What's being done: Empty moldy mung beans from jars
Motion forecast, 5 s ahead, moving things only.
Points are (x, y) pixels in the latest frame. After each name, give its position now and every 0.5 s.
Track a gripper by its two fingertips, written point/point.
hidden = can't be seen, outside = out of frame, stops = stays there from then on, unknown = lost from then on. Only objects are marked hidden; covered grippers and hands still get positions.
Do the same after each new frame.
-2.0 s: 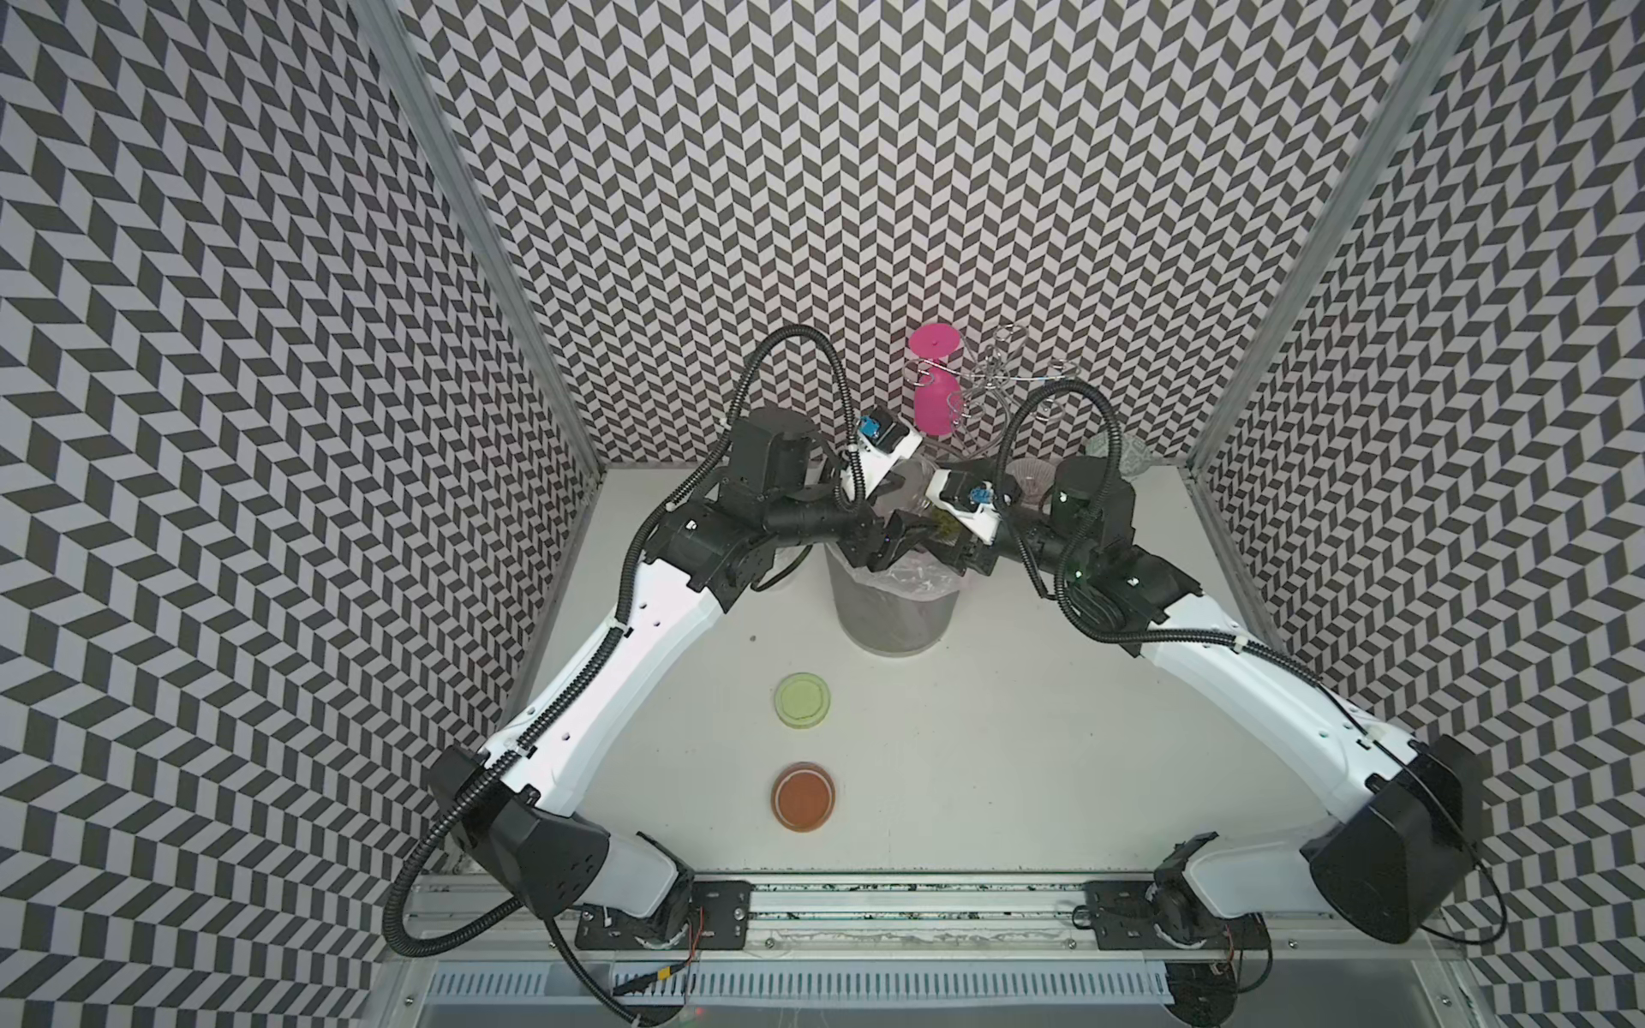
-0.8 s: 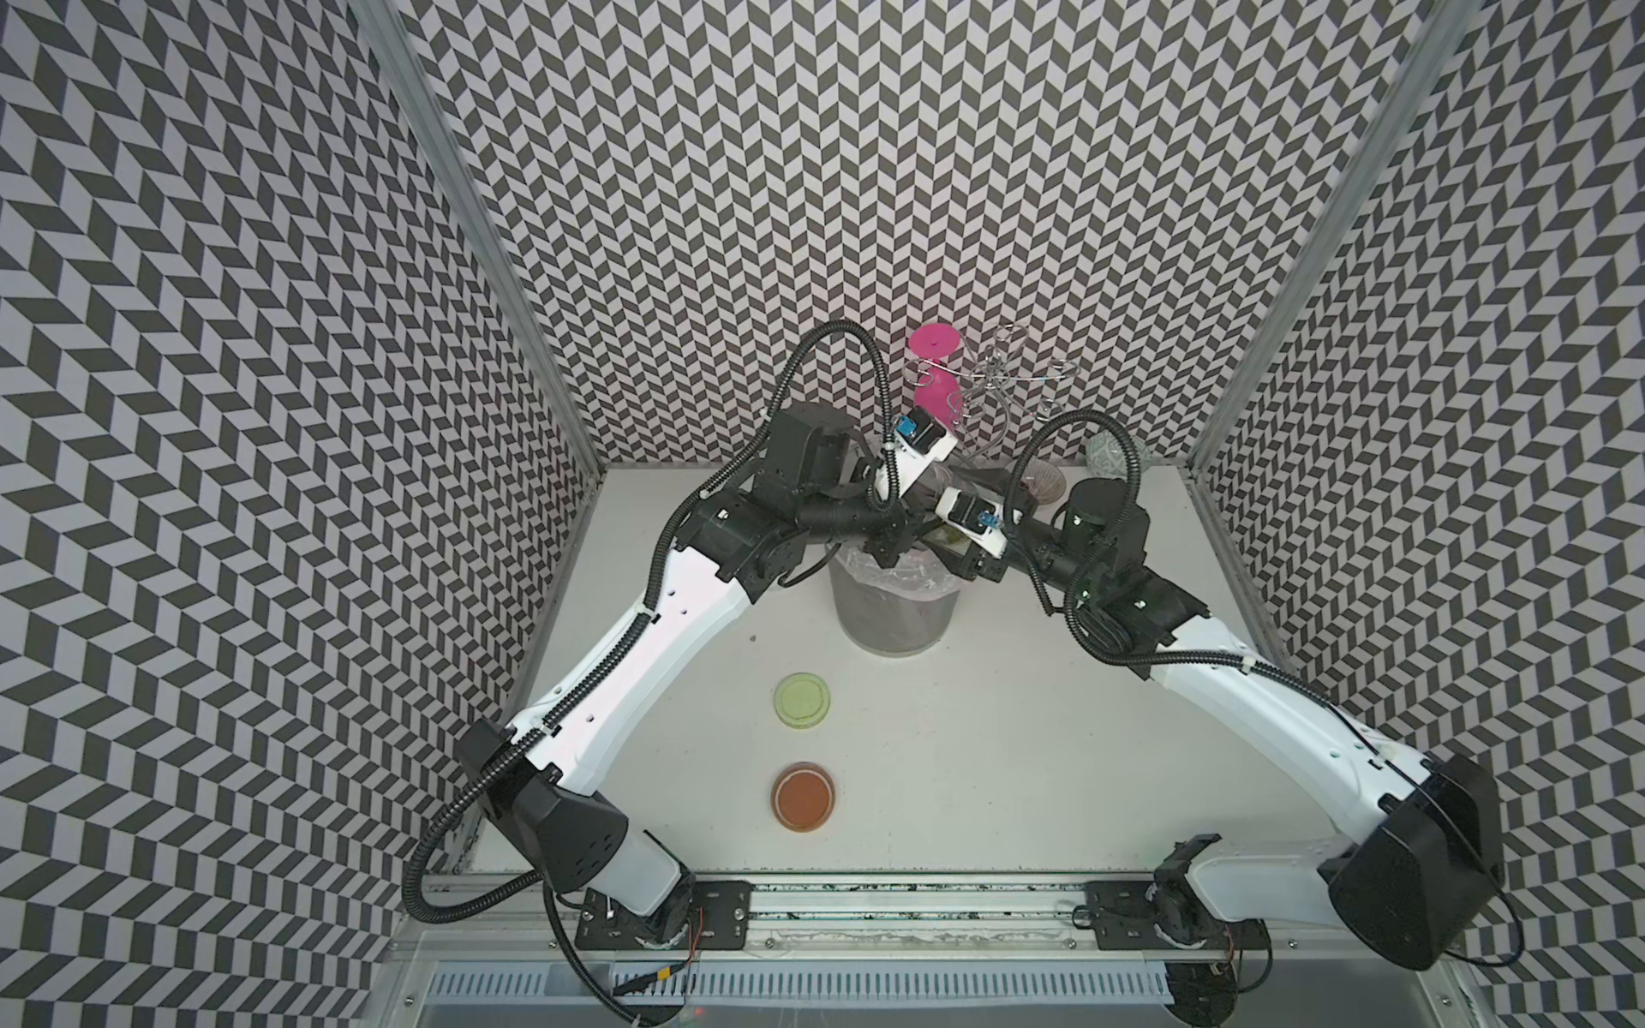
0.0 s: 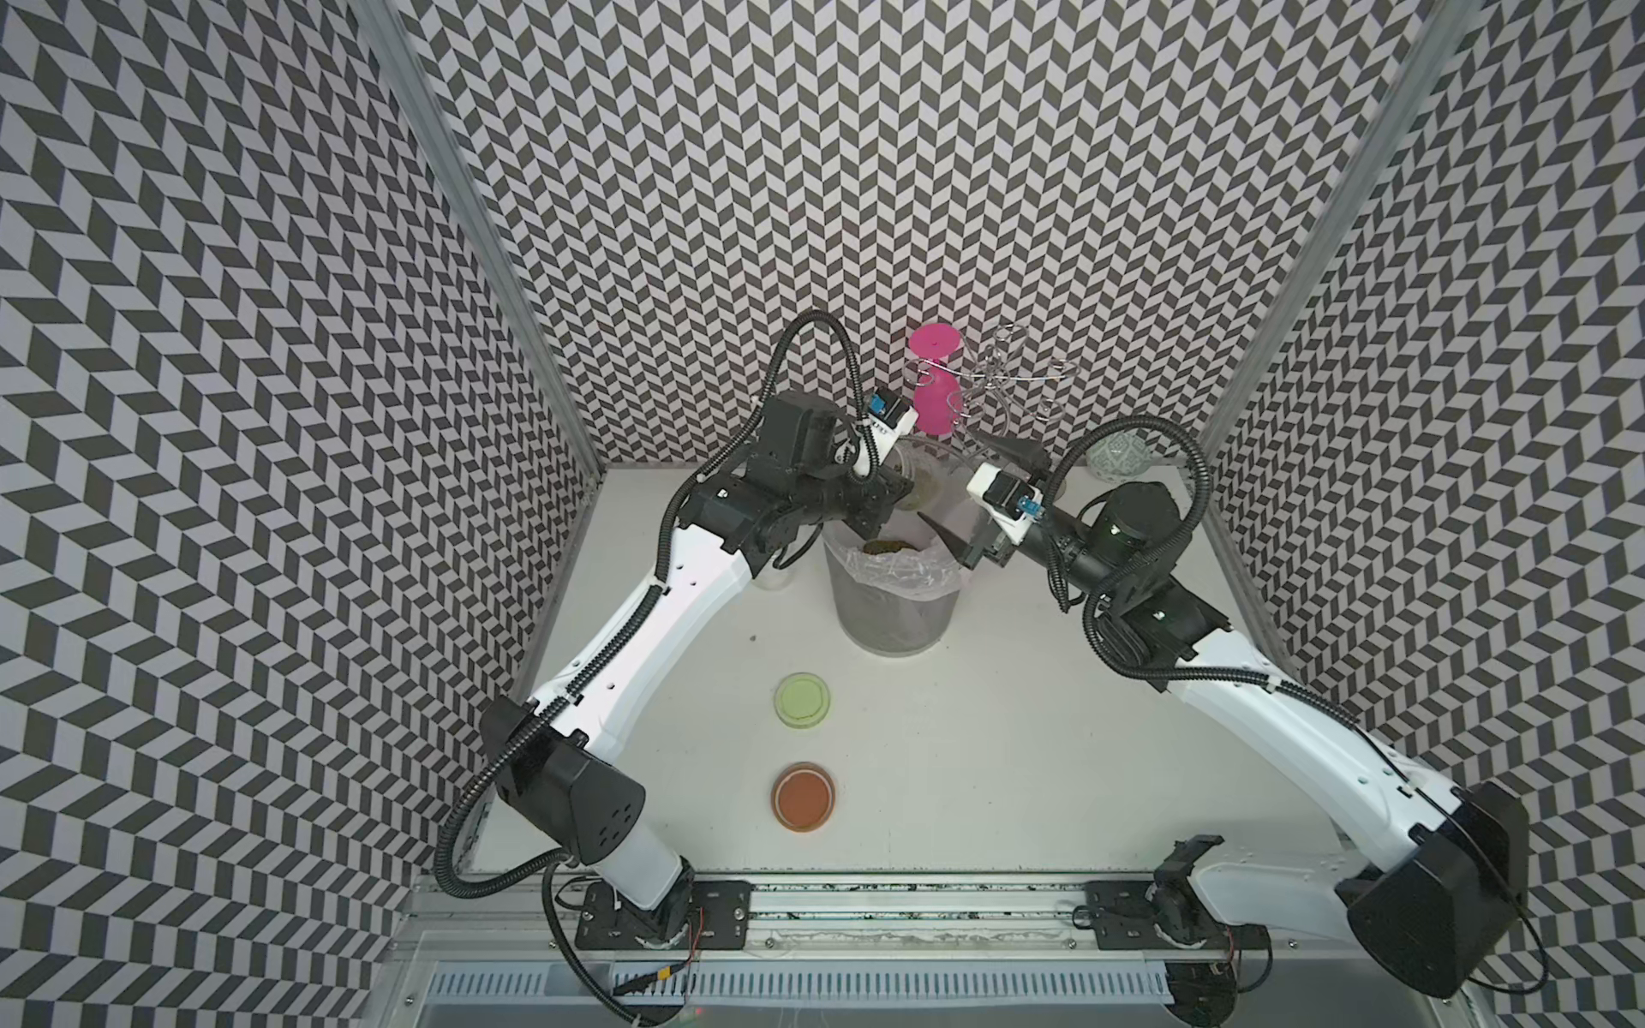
clear glass jar: (912, 481) (906, 467) (911, 447) (915, 433) (923, 438) (929, 442) (928, 454) (924, 466) (910, 480) (887, 487) (867, 490)
robot's left gripper: (907, 482)/(912, 486) (895, 478)/(898, 481) (896, 458)/(900, 461) (900, 446)/(903, 449) (907, 458)/(910, 460) (910, 466)/(912, 469) (889, 457)/(929, 493) (843, 468)/(896, 499) (827, 495)/(883, 521) (824, 495)/(880, 521) (812, 501)/(870, 528)
robot's right gripper: (919, 513)/(968, 438) (947, 446)/(994, 410) (953, 413)/(957, 432) (948, 413)/(937, 441) (937, 414)/(919, 443) (943, 411)/(925, 434) (935, 428)/(926, 450) (930, 435)/(938, 455) (904, 449)/(931, 458) (858, 474)/(900, 466) (832, 494)/(882, 466)

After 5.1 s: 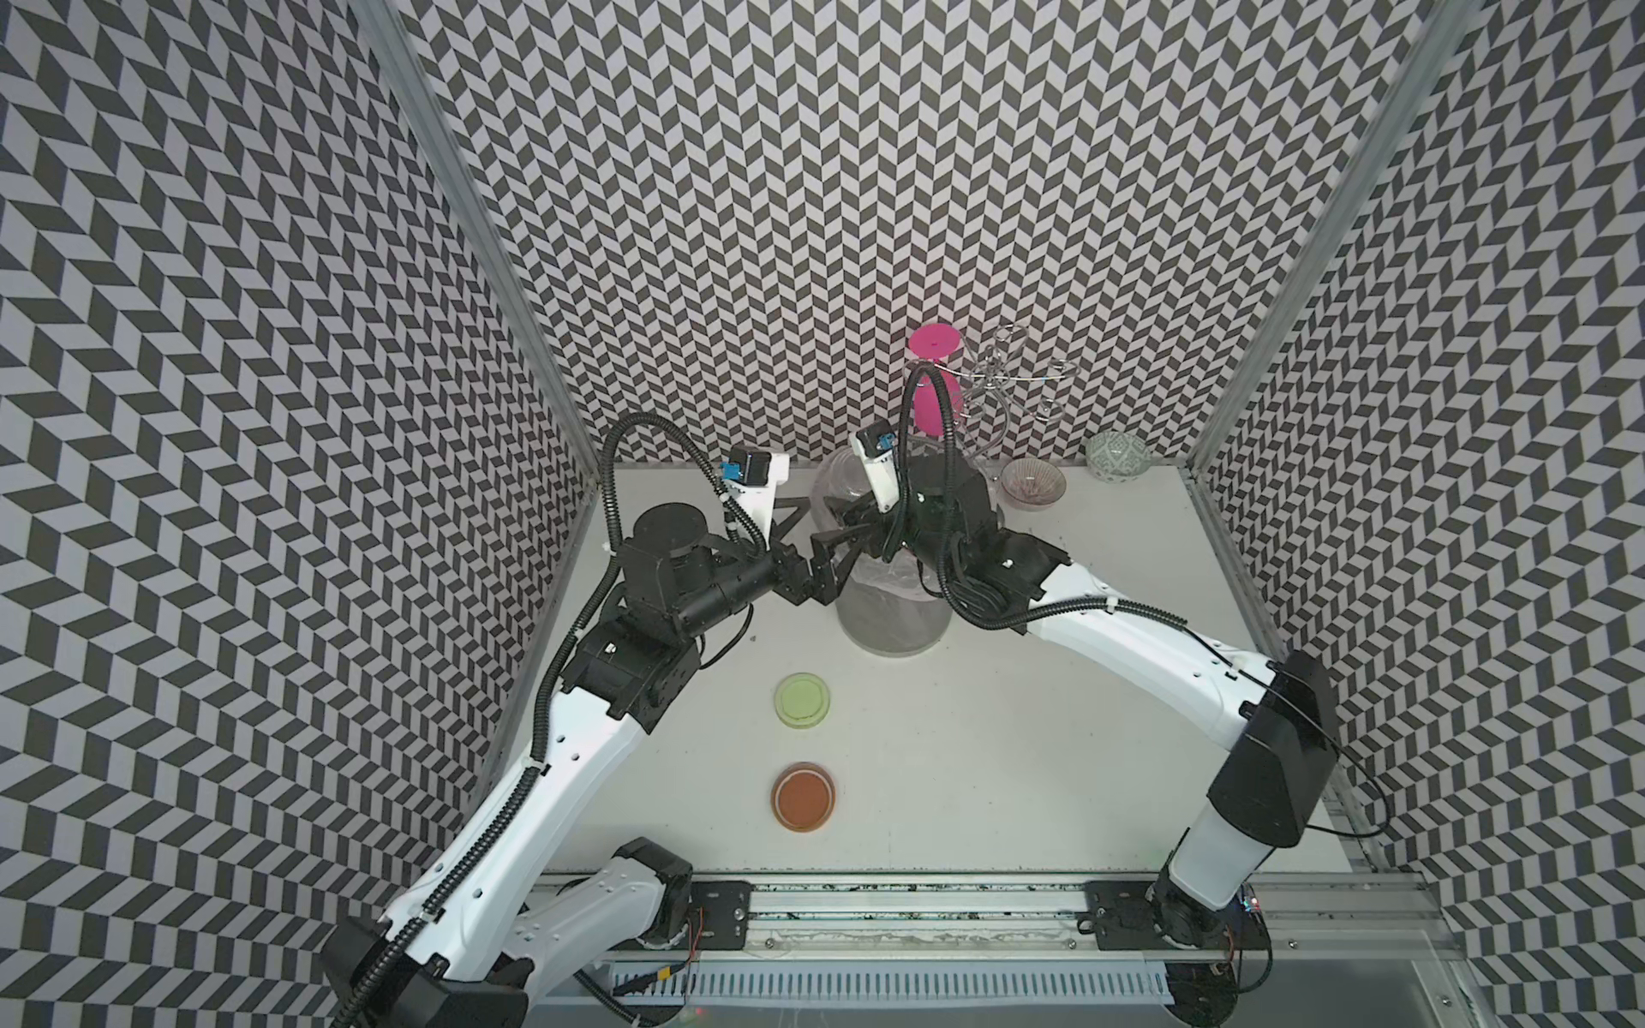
clear glass jar: (864, 491) (859, 490) (859, 485) (868, 474) (854, 495) (905, 479) (1000, 447) (959, 506) (923, 439) (856, 509) (897, 488)
robot's left gripper: (810, 503)/(869, 530) (795, 511)/(855, 535) (773, 514)/(837, 535) (777, 537)/(839, 554) (775, 534)/(837, 552) (771, 540)/(831, 560) (811, 542)/(862, 571) (874, 547)/(912, 589) (835, 535)/(880, 578) (826, 547)/(876, 582) (815, 544)/(866, 575)
robot's right gripper: (831, 495)/(882, 464) (839, 483)/(894, 447) (839, 462)/(896, 427) (843, 464)/(897, 432) (826, 488)/(876, 448) (862, 491)/(918, 458) (980, 437)/(1017, 427) (954, 486)/(969, 478) (885, 436)/(931, 418) (836, 512)/(880, 469) (880, 490)/(930, 460)

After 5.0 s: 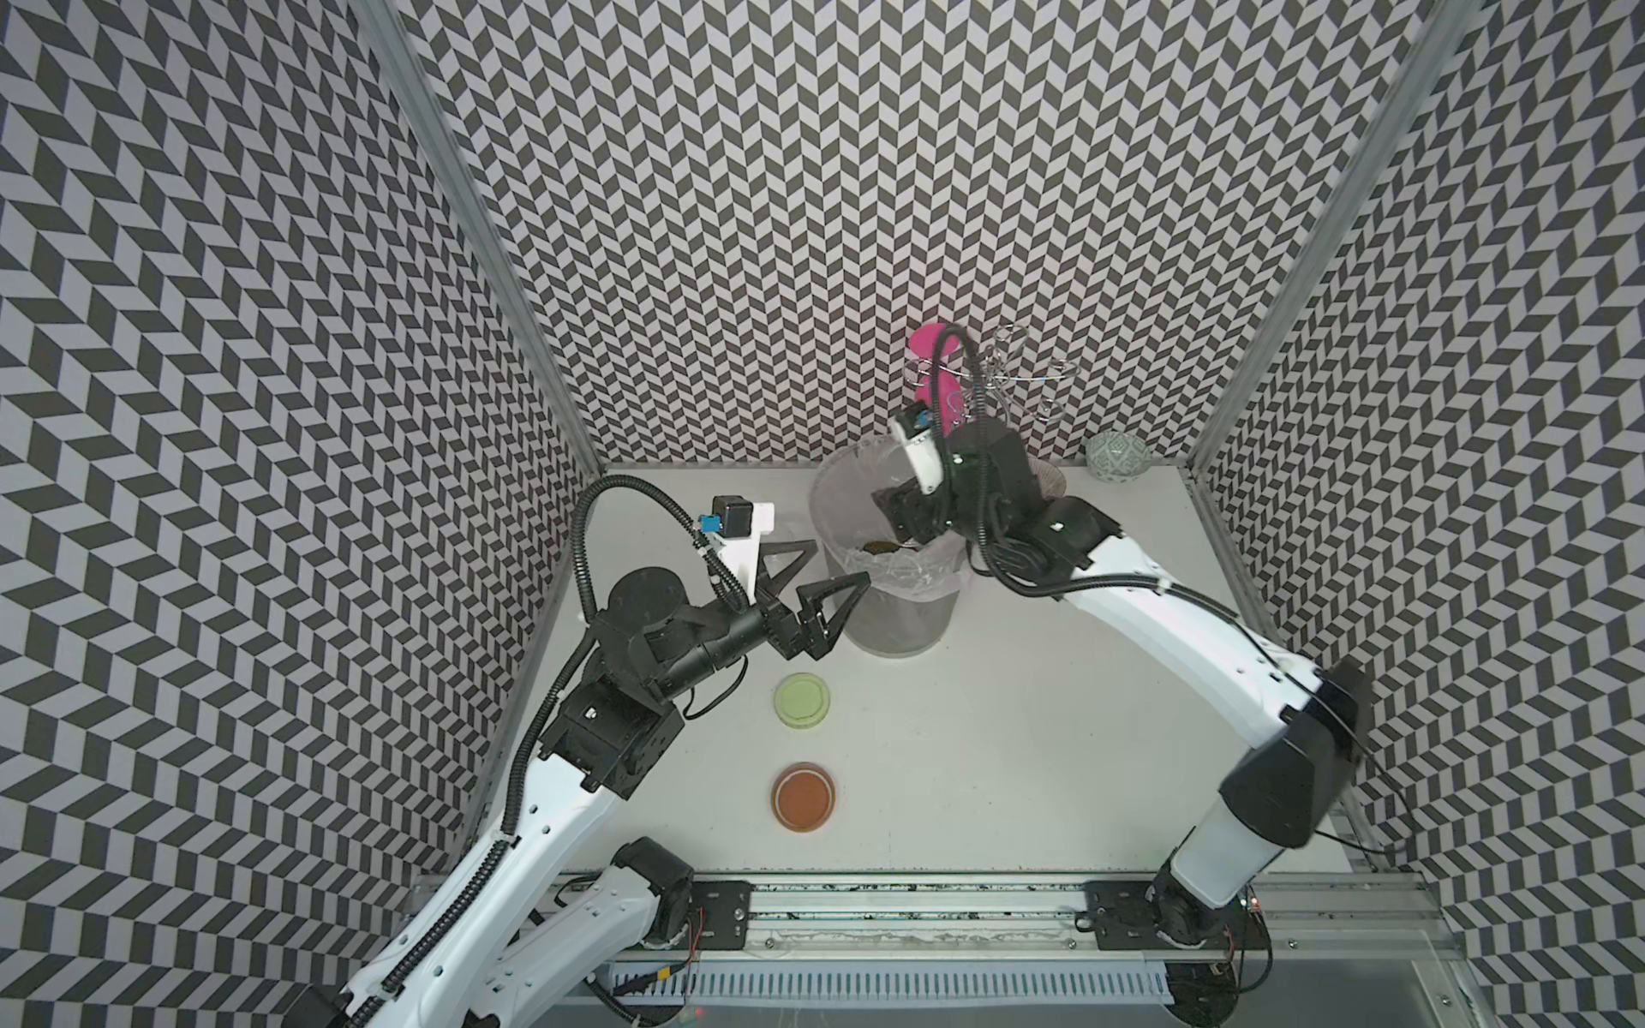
clear glass jar: (897, 488) (964, 463) (961, 493) (958, 512) (953, 520) (947, 523) (941, 529) (949, 506) stops
robot's left gripper: (815, 544)/(866, 575) (839, 502)/(891, 529) (879, 493)/(916, 512) (898, 533)/(925, 533) (919, 540)/(941, 533) (902, 537)/(927, 532) (889, 530)/(912, 529) (891, 549)/(912, 548) (927, 546)/(945, 543) (926, 516)/(947, 512) (882, 533)/(907, 528)
robot's right gripper: (880, 490)/(930, 460) (951, 450)/(983, 439) (969, 462)/(974, 471) (966, 484)/(967, 502) (953, 492)/(954, 509) (953, 494)/(955, 510) (945, 500)/(950, 518) (955, 477)/(962, 496) (927, 488)/(936, 508) (928, 483)/(938, 505) (947, 472)/(952, 495)

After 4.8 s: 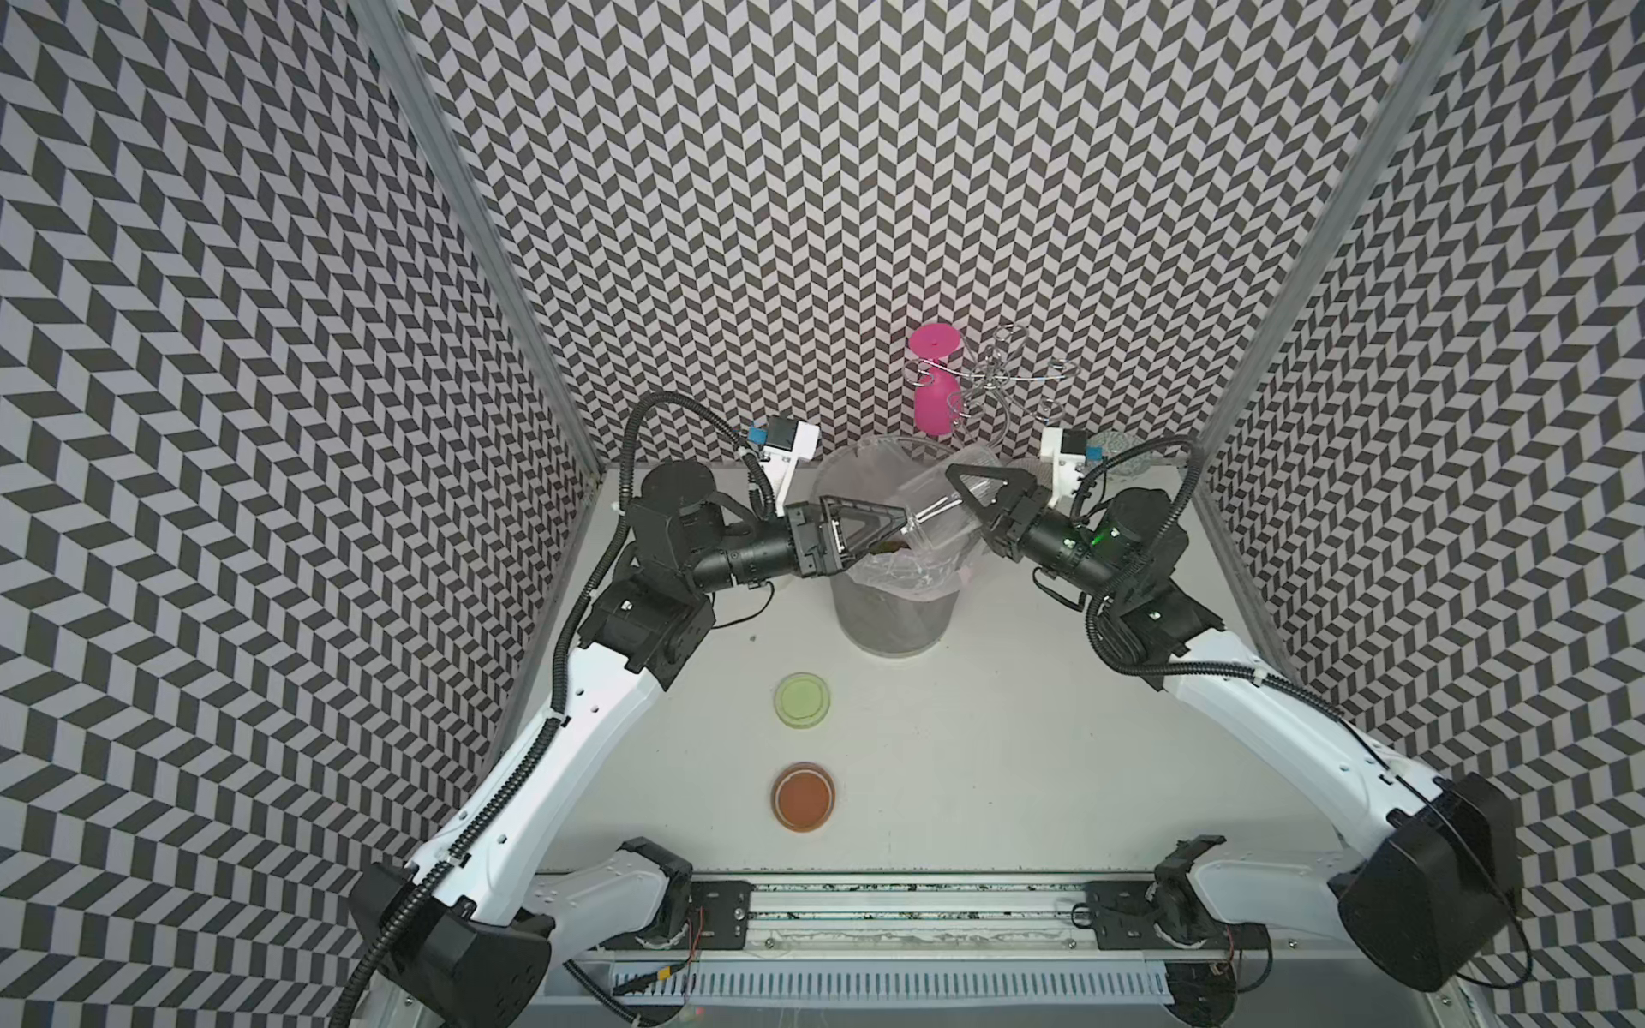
clear glass jar: (941, 501) (925, 509) (919, 506) (898, 506) (836, 508) (785, 539) (767, 591) (772, 601) stops
robot's left gripper: (880, 520)/(905, 517) (902, 527)/(923, 518) (919, 514)/(923, 513) (911, 493)/(913, 493) (866, 489)/(870, 488) (775, 525)/(781, 523) (782, 601)/(788, 599) (771, 597)/(810, 587) (774, 569)/(826, 558) (742, 523)/(805, 514) (646, 626)/(712, 608)
robot's right gripper: (948, 471)/(955, 494) (928, 480)/(933, 502) (929, 469)/(929, 493) (928, 467)/(925, 499) (966, 442)/(966, 469) (1050, 417)/(1050, 444) (1063, 446)/(1067, 472) (1067, 459)/(1075, 485) (1068, 464)/(1080, 489) (1102, 459)/(1137, 480) (1115, 618)/(1179, 635)

